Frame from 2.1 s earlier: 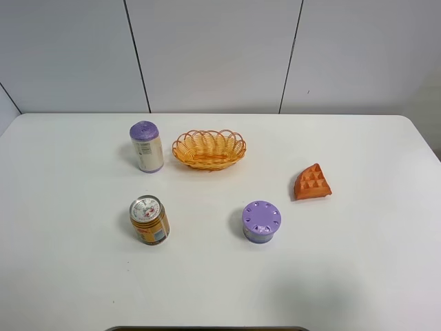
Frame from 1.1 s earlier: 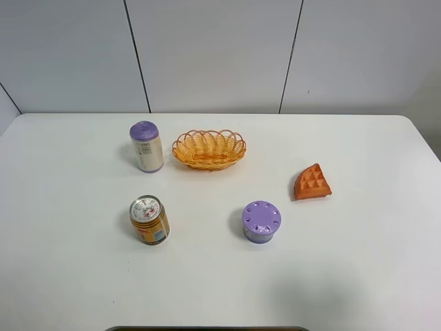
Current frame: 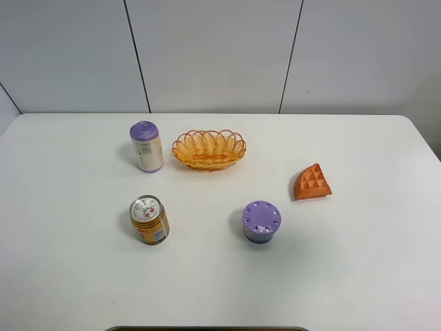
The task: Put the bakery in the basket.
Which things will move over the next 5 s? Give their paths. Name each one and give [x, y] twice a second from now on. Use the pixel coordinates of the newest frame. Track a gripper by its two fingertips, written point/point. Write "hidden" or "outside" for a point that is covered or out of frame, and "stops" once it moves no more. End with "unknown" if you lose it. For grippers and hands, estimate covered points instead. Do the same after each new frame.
black robot gripper: outside outside [400, 94]/[438, 103] [357, 117]/[402, 125] [322, 139]/[371, 145] [308, 160]/[352, 163] [299, 174]/[341, 176] [296, 182]/[335, 183] [296, 185]/[332, 185] stops

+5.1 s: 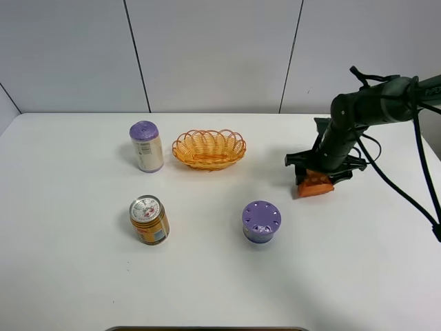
orange-brown waffle wedge: [315, 180] [313, 152] [276, 126] [240, 104] [217, 113] [209, 131] [208, 139] [209, 143] stops
black robot gripper: [298, 184]/[331, 183] [296, 155]/[329, 154] [259, 127]/[292, 128] [223, 105]/[256, 107] [201, 114]/[233, 117] [195, 133]/[225, 135] [195, 142]/[224, 143] [195, 146]/[224, 147] [193, 146]/[229, 147] [191, 143]/[233, 144] [191, 131]/[234, 132]

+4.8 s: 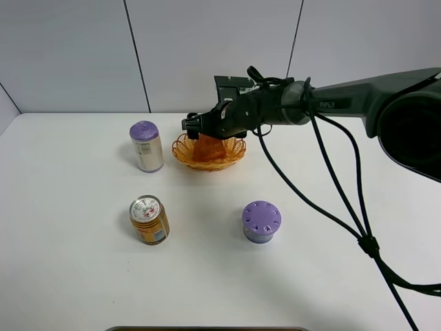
black robot gripper: [190, 138]/[233, 139] [192, 117]/[237, 116] [212, 83]/[262, 84] [277, 75]/[335, 79] [326, 82]/[389, 88] outside outside outside outside outside outside

